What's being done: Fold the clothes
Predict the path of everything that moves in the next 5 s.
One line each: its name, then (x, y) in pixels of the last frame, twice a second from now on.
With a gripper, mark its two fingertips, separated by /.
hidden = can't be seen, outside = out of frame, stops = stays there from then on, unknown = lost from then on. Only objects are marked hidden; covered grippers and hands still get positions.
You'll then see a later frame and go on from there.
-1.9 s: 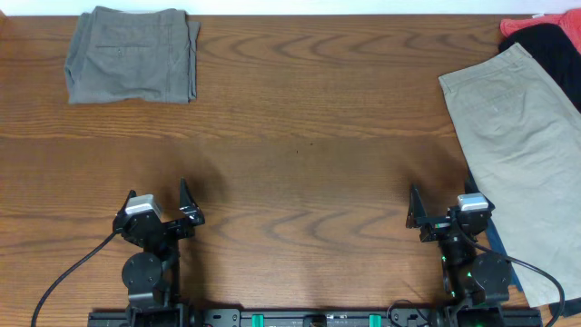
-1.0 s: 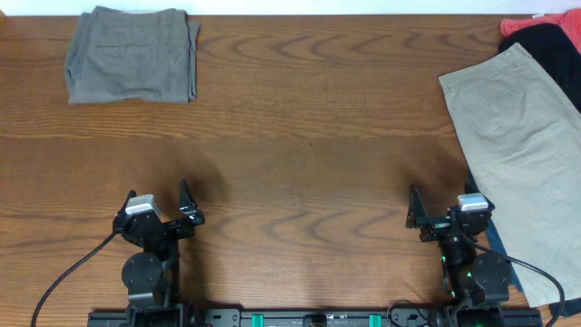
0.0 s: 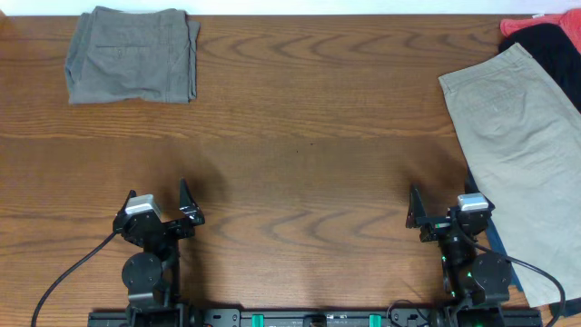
light khaki shorts: (528, 165) (528, 165) (528, 165) (528, 165) (528, 165) (528, 165) (528, 165) (528, 165) (528, 165) (532, 167) (508, 164)
robot's right gripper: (413, 185)/(462, 179) (369, 224)/(385, 207) (369, 233)/(380, 207) (389, 194)/(418, 169) (433, 74)/(490, 77) (431, 82)/(475, 77) (446, 95)/(485, 91) (445, 100)/(473, 95) (463, 97)/(463, 97) (476, 82)/(476, 82) (469, 59)/(469, 59)

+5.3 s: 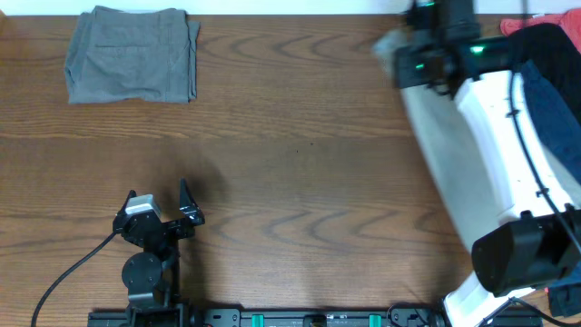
light khaki shorts: (492, 162) (419, 176) (346, 191) (331, 193) (331, 193) (331, 193) (331, 193) (331, 193) (333, 191) (336, 188) (338, 185)
robot's right gripper: (389, 70)/(389, 70) (261, 140)/(261, 140) (260, 154)/(298, 133) (399, 128)/(452, 124) (450, 135)/(498, 148) (443, 156)/(471, 166) (449, 164)/(469, 172) (448, 171)/(458, 176) (454, 168)/(454, 168) (457, 163)/(457, 163) (464, 147)/(464, 147)

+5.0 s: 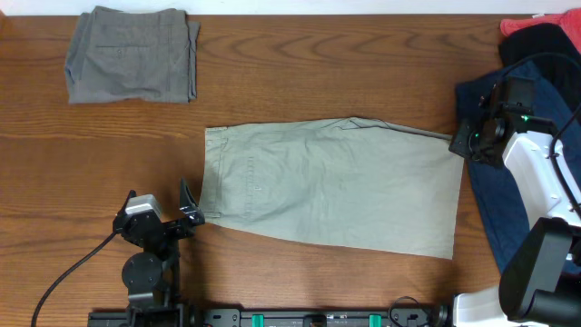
robot's left gripper: (137, 191)/(183, 181) (137, 191)/(183, 181) (137, 191)/(183, 181) (137, 191)/(183, 181) (137, 191)/(183, 181) (170, 186)/(208, 182) (189, 185)/(225, 188) (170, 179)/(214, 170) (174, 155)/(216, 146) (182, 159)/(222, 149) (185, 165)/(221, 154)
robot's right gripper: (464, 147)/(464, 147) (460, 127)/(460, 127) (435, 123)/(474, 139) (485, 115)/(526, 137) stops

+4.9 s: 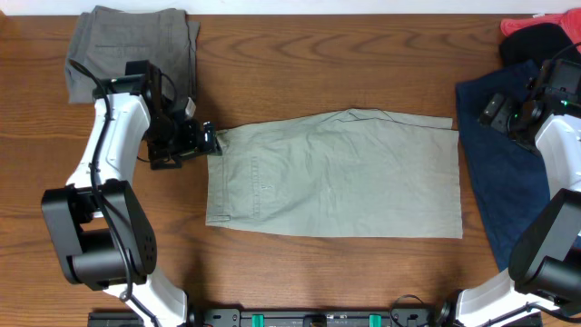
light khaki shorts: (340, 176) (340, 176) (340, 176) (342, 177) (347, 177) (310, 174) (271, 171) (237, 169) (251, 173) (262, 176) (271, 178)
robot's left gripper: (183, 163)/(220, 153) (195, 175)/(228, 162) (203, 188)/(234, 176) (223, 189)/(242, 180) (232, 194)/(233, 193) (201, 193)/(201, 193) (165, 155)/(166, 155) (144, 137)/(145, 137) (204, 133)/(205, 133) (257, 151)/(258, 151) (282, 166)/(283, 166)

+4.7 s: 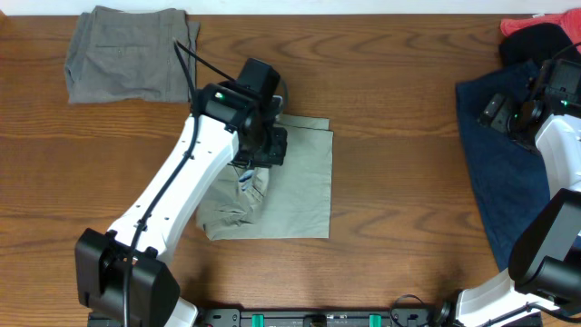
light khaki shorts: (264, 176) (277, 180) (288, 185) (298, 189) (308, 194) stops
robot's left gripper: (272, 160)/(273, 160) (283, 165)/(284, 165) (303, 176)/(304, 176) (333, 196)/(335, 197) (321, 201)/(350, 216) (331, 213)/(332, 214) (344, 235)/(345, 236) (355, 251)/(356, 251) (354, 213)/(355, 213) (336, 156)/(337, 157) (338, 158)/(339, 158)

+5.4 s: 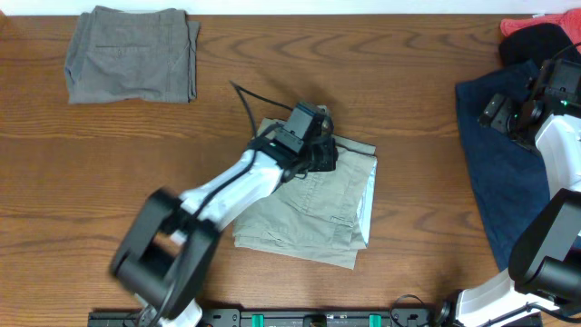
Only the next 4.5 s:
light khaki shorts: (308, 194) (308, 194) (309, 195) (313, 198) (314, 198) (314, 198) (314, 198) (318, 198) (289, 164) (245, 98)
robot's left gripper: (328, 154)/(338, 154) (315, 209)/(326, 210) (343, 244)/(353, 246) (349, 239)/(373, 247) (249, 183)/(289, 179) (237, 196)/(272, 190) (251, 200)/(283, 194) (274, 199)/(281, 198) (239, 151)/(240, 151) (202, 70)/(203, 70)

